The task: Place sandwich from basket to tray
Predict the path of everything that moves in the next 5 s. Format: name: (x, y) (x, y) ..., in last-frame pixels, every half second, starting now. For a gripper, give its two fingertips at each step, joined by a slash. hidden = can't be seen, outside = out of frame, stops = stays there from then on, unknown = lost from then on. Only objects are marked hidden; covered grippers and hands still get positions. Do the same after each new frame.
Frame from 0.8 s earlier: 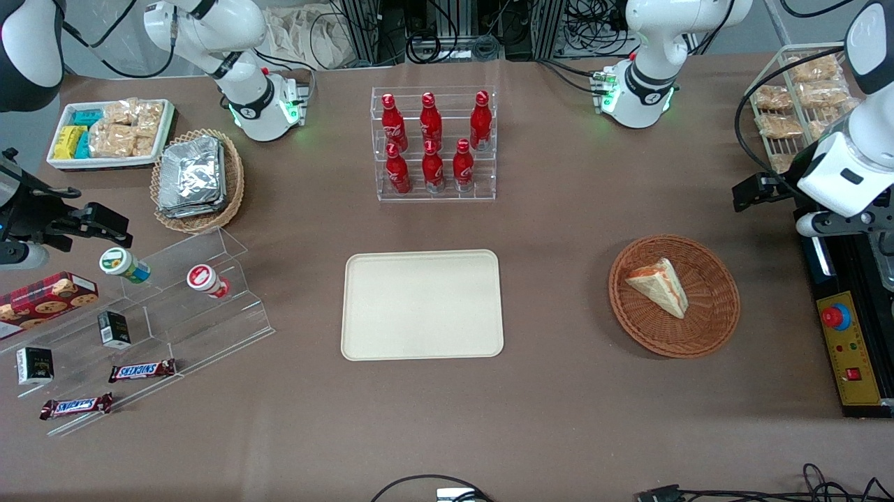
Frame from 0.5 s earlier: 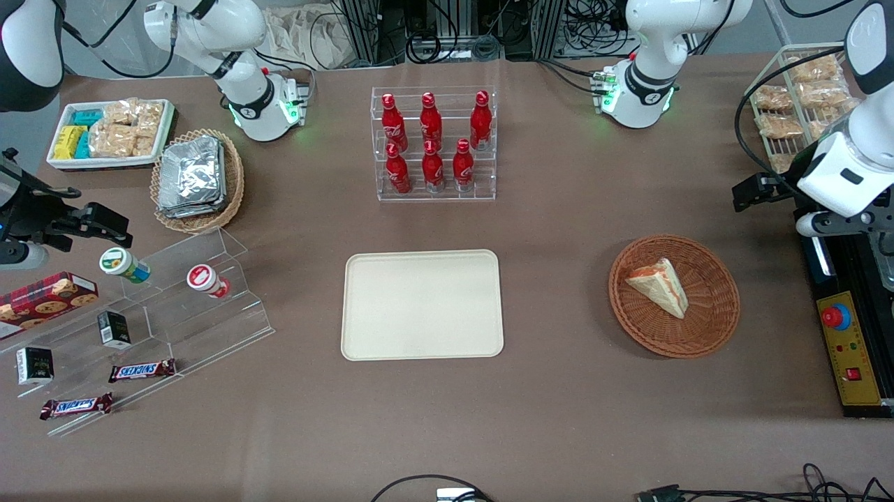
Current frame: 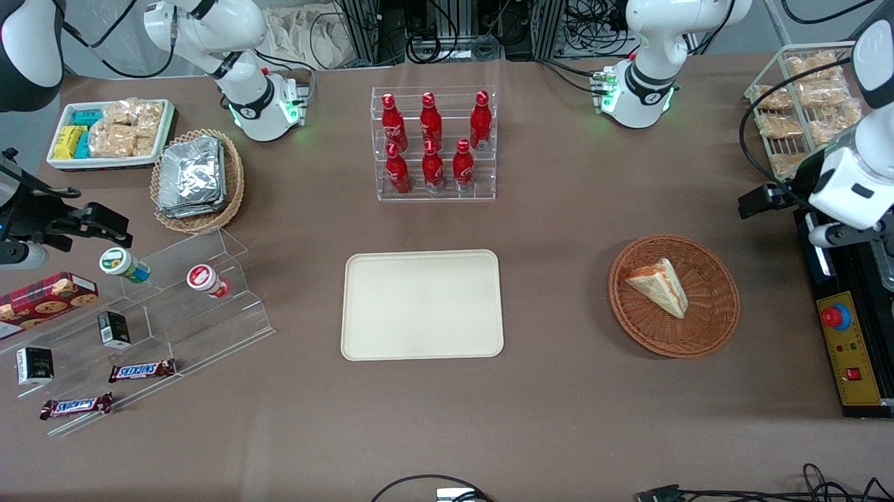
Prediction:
triangular wrapped sandwich: (659, 286) (659, 286) (659, 286) (659, 286) (659, 286) (657, 284) (628, 276) (564, 274) (523, 283) (483, 291) (480, 294)
gripper: (743, 213)/(796, 203) (715, 250)/(754, 225) (682, 289)/(712, 261) (660, 300)/(684, 272) (653, 300)/(676, 272) (654, 293)/(664, 281) (633, 277)/(644, 270) (554, 274)/(563, 273) (491, 283)/(497, 284) (480, 287)/(487, 288) (470, 291)/(499, 296)

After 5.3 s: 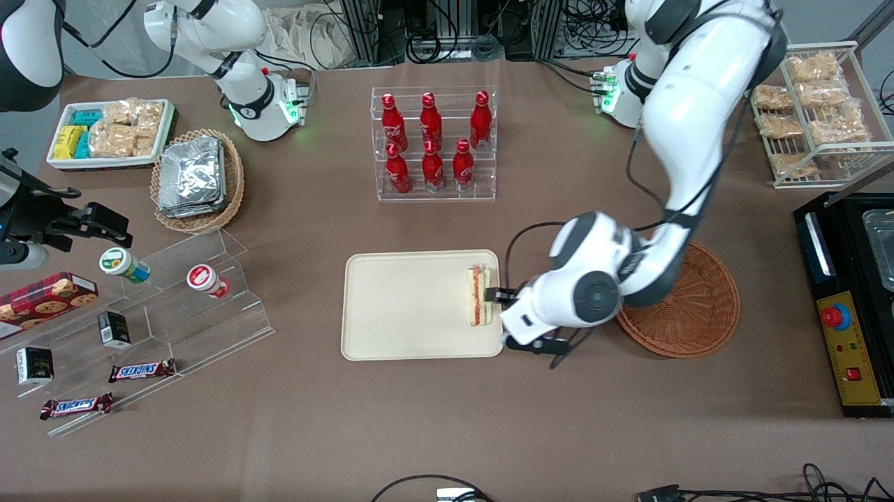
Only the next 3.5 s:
gripper: (494, 297)/(533, 303) (641, 264)/(689, 259) (717, 199)/(776, 192) (715, 195)/(773, 192) (724, 193)/(783, 188) (725, 208)/(783, 204) (737, 213)/(797, 214) (736, 213)/(795, 214)

